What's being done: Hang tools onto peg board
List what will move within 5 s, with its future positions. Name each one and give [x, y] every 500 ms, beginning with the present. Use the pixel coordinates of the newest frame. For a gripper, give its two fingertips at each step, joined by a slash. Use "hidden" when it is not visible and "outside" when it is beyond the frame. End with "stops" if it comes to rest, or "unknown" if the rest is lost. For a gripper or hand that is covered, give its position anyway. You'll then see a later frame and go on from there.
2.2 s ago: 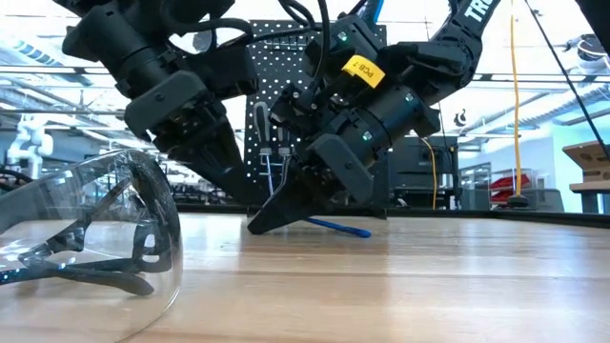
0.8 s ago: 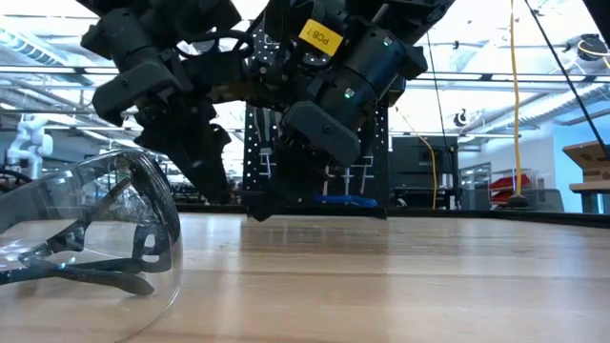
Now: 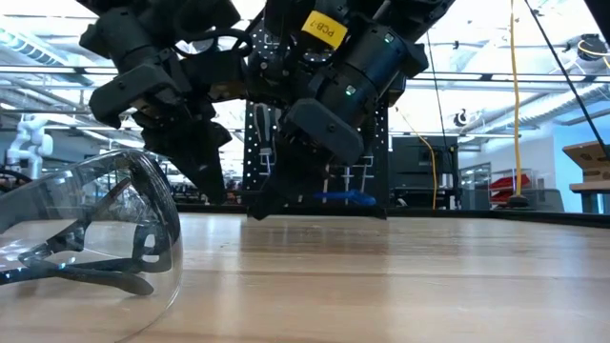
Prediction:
blue-handled scissors: [321, 196] [303, 218] [295, 182] hidden hidden hidden [331, 14] [330, 17] [328, 24] [327, 34] [327, 40]
robot's left gripper: [223, 202]/[223, 202] [207, 213]/[207, 213] [207, 183]/[207, 183] [199, 129]/[199, 129] [268, 31]/[269, 31] [306, 51]/[306, 50] [326, 58]/[327, 58] [323, 58]/[324, 58] [321, 67]/[321, 67] [318, 86]/[320, 85] [317, 93]/[323, 94]
robot's right gripper: [252, 213]/[253, 212] [271, 157]/[272, 157] [353, 176]/[352, 169] [393, 172]/[394, 163] [392, 135]/[397, 136] [389, 134]/[395, 135] [389, 139]/[396, 139] [400, 156]/[406, 155] [399, 156]/[405, 154] [397, 153]/[403, 152] [393, 150]/[399, 150]

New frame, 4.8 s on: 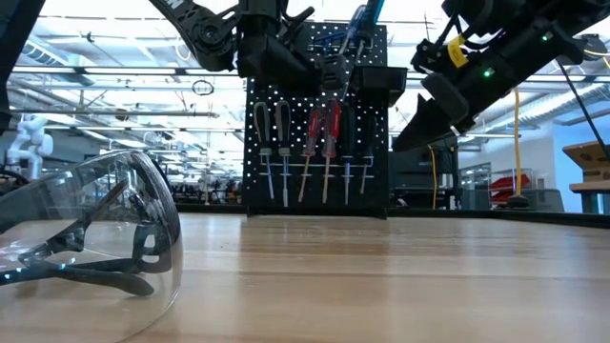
red T-handle hex key: hidden hidden hidden hidden hidden hidden hidden hidden hidden [230, 3] [249, 1]
robot's left gripper: [318, 92]/[320, 92] [307, 80]/[320, 81] [292, 56]/[305, 58] [224, 30]/[216, 12] [54, 97]/[32, 78] outside outside outside [123, 134]/[122, 134] outside outside
robot's right gripper: [393, 149]/[399, 149] [393, 150]/[399, 150] [394, 150]/[399, 151] [392, 149]/[397, 151] [385, 140]/[391, 144] [385, 140]/[391, 145] [385, 140]/[391, 145] [386, 141]/[392, 145] [381, 134]/[388, 140] [378, 128]/[383, 135] [378, 120]/[380, 132]

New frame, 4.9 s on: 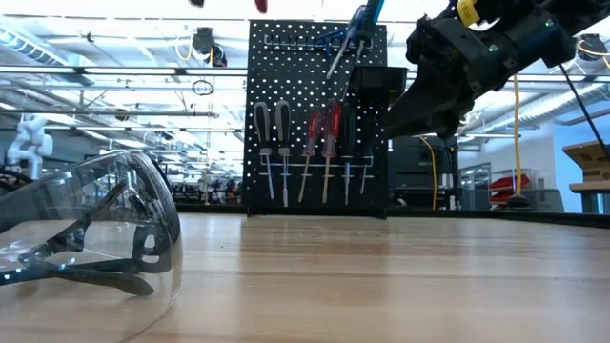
red T-handle hex key: [257, 0] [215, 5] [196, 5] [193, 2] [201, 3] [215, 2] hidden hidden hidden hidden hidden
robot's left gripper: outside outside outside outside outside outside outside outside [198, 41]/[188, 17] outside [180, 8]/outside
robot's right gripper: [381, 125]/[383, 136] outside/[334, 15] outside outside outside outside outside outside [288, 18]/[288, 18] [194, 31]/[194, 31] [176, 23]/[176, 23]

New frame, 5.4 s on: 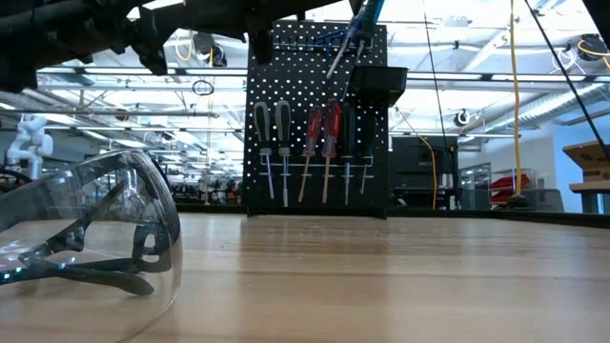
red T-handle hex key: hidden hidden hidden hidden hidden [198, 8] [242, 12] [280, 24] [298, 29] [306, 29] [309, 36]
robot's left gripper: [192, 3]/outside [195, 1]/outside outside [190, 1]/[189, 1] [191, 5]/[191, 5] [200, 34]/[194, 24] [203, 84]/[203, 76] [188, 111]/[194, 104] stops
robot's right gripper: [177, 21]/[177, 21] [181, 29]/[181, 29] [179, 28]/[182, 33] [179, 35]/[188, 48] [183, 40]/[184, 41] [187, 46]/[187, 46] [229, 48]/[229, 48] [277, 50]/[277, 50] [297, 43]/[297, 43] [307, 45]/[307, 45] [309, 51]/[309, 51]

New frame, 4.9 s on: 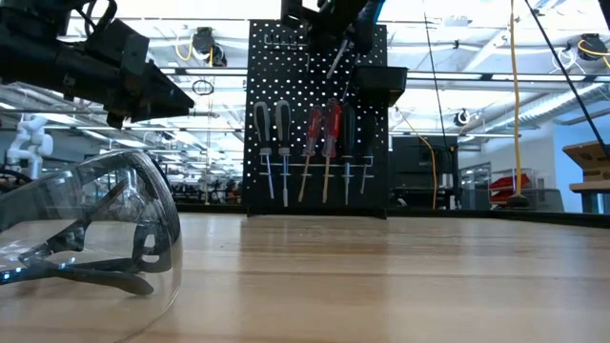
red T-handle hex key: [309, 35] [309, 41] [310, 45] stops
robot's left gripper: [190, 109]/[195, 103] [190, 108]/[195, 101] [190, 106]/[195, 100] [190, 107]/[195, 100] [190, 107]/[195, 100] [192, 105]/[196, 98] [192, 65]/[181, 55] [153, 23]/outside outside outside outside
robot's right gripper: [309, 50]/[309, 50] [310, 60]/[310, 60] [312, 65]/[312, 66] [305, 67]/[314, 68] [300, 72]/[315, 72] [283, 60]/[299, 61] [262, 47]/[278, 59] [292, 53]/[307, 64] [270, 37]/[286, 55] [276, 36]/[289, 57] [271, 32]/[283, 52]

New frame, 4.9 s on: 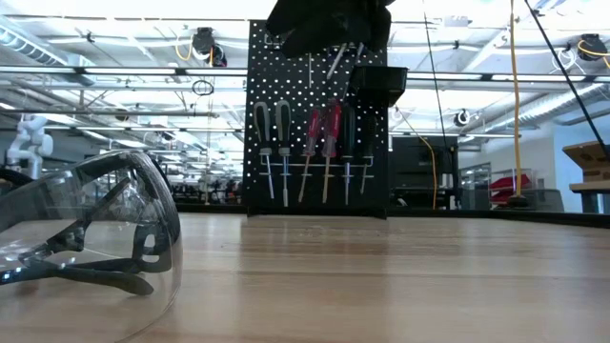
robot's right gripper: [270, 32]/[283, 53] [279, 9]/[292, 38] outside outside outside/[326, 1] outside/[328, 4] outside/[331, 8] outside/[331, 8] outside/[336, 9] outside/[335, 7] outside/[354, 32]

